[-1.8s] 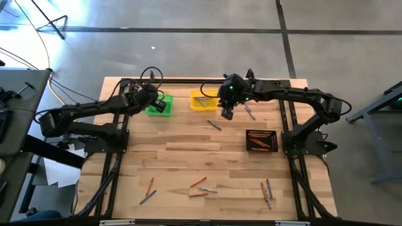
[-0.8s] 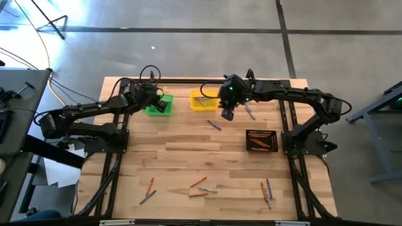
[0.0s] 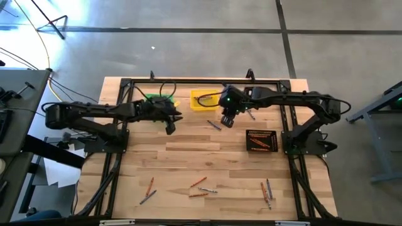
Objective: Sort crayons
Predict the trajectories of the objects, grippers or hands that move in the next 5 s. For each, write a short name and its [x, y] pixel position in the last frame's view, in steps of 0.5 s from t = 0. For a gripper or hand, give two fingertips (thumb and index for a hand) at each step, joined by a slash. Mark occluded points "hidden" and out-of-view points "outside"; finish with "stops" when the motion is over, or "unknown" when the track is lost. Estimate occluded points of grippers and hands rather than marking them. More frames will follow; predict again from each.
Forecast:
dark gray crayon: [214, 125] [214, 125] [214, 125] hidden hidden hidden hidden [189, 101] [189, 103] stops
robot's left gripper: [182, 114]/[182, 117] [180, 115]/[182, 118] [176, 116]/[177, 120] [171, 116]/[172, 119] [171, 117]/[172, 120] [170, 115]/[171, 118] [181, 102]/[183, 105] [185, 102]/[186, 105] [183, 98]/[185, 102] [185, 99]/[186, 102] [186, 101]/[186, 101]
robot's right gripper: [223, 113]/[224, 111] [217, 122]/[219, 119] [217, 125]/[218, 123] [215, 127]/[217, 124] [215, 126]/[216, 125] [213, 116]/[213, 116] [193, 100]/[193, 100] [191, 102]/[191, 102] [189, 103]/[189, 103] stops

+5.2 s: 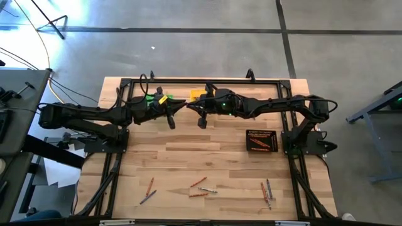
dark gray crayon: [189, 105] hidden hidden hidden hidden hidden hidden hidden hidden hidden [163, 102]
robot's left gripper: [186, 101]/[186, 101] [171, 89]/[171, 89] [153, 90]/[154, 91] [156, 95]/[158, 96] [169, 93]/[172, 95] [176, 96]/[178, 98] [180, 101]/[182, 103] [181, 102]/[183, 105] [182, 102]/[184, 105] [183, 103]/[184, 106] [186, 117]/[187, 120]
robot's right gripper: [187, 107]/[188, 105] [196, 109]/[197, 104] [198, 112]/[200, 107] [198, 112]/[200, 107] [198, 111]/[200, 106] [200, 104]/[202, 100] [199, 105]/[202, 101] [197, 102]/[199, 97] [199, 93]/[202, 88] [205, 89]/[208, 85] [218, 126]/[220, 122]

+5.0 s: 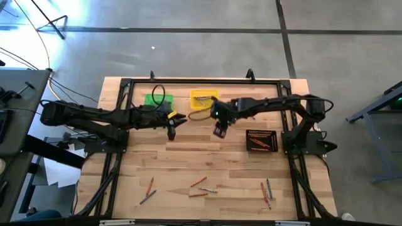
human hand on the left: outside outside outside outside outside outside [329, 85]/[323, 83] [316, 70]/[310, 69] outside outside outside
robot's left gripper: [186, 117]/[187, 120] [187, 127]/[187, 130] [185, 140]/[186, 143] [186, 163]/[186, 166] [178, 186]/[179, 189] [157, 188]/[160, 190] [149, 186]/[152, 188] [145, 189]/[148, 191] [146, 189]/[147, 190] [153, 179]/[153, 179] [175, 161]/[175, 161]
robot's right gripper: [218, 126]/[220, 122] [217, 143]/[218, 138] [218, 164]/[220, 159] [225, 180]/[226, 174] [228, 183]/[229, 177] [228, 182]/[228, 176] [227, 180]/[228, 175] [227, 180]/[227, 175] [227, 180]/[227, 175] [227, 179]/[227, 173] [234, 162]/[235, 157]

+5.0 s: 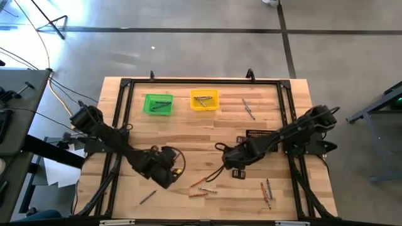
orange crayon: hidden hidden hidden [202, 137] [207, 139] [209, 139] [210, 135] [210, 132] hidden hidden hidden
robot's left gripper: [175, 161]/[175, 161] [185, 141]/[185, 141] [190, 137]/[190, 137] [204, 137]/[204, 138] [208, 142]/[208, 142] [212, 140]/[212, 140] [212, 140]/[212, 140] [210, 138]/[212, 143] [207, 142]/[210, 147] [207, 142]/[210, 148] [205, 150]/[207, 155]
robot's right gripper: [234, 162]/[235, 157] [220, 142]/[221, 136] [211, 132]/[211, 127] [209, 141]/[209, 135] [209, 139]/[209, 133] [209, 139]/[209, 133] [209, 135]/[209, 134] [213, 123]/[213, 123] [252, 130]/[252, 130] [256, 139]/[257, 138] [253, 143]/[255, 140]

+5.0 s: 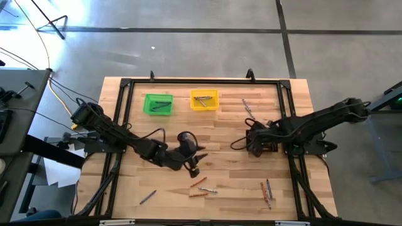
dark gray crayon: [148, 197] hidden hidden hidden hidden [150, 195] hidden hidden hidden hidden [164, 108]
robot's left gripper: [205, 150]/[207, 155] [164, 182]/[167, 186] [143, 195]/[147, 198] [144, 196]/[148, 199] [142, 196]/[145, 198] [150, 192]/[150, 192] [164, 181]/[164, 181] [171, 143]/[171, 143] [168, 110]/[168, 110] [157, 101]/[157, 101] [157, 100]/[157, 100]
robot's right gripper: [253, 143]/[255, 140] [235, 151]/[236, 146] [236, 152]/[237, 147] [236, 153]/[237, 149] [236, 152]/[237, 148] [237, 151]/[238, 147] [238, 150]/[239, 146] [237, 144]/[238, 139] [236, 138]/[239, 133] stops

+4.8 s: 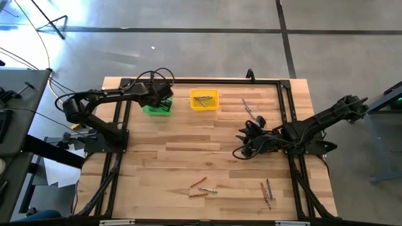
robot's left gripper: [156, 101]/[156, 101] [157, 100]/[157, 100] [156, 100]/[158, 101] [177, 119]/[179, 121] [194, 162]/[196, 164] [198, 183]/[198, 186] [195, 182]/[194, 185] [194, 182]/[194, 186] [194, 183]/[194, 187] [196, 180]/[196, 183] [197, 177]/[197, 180]

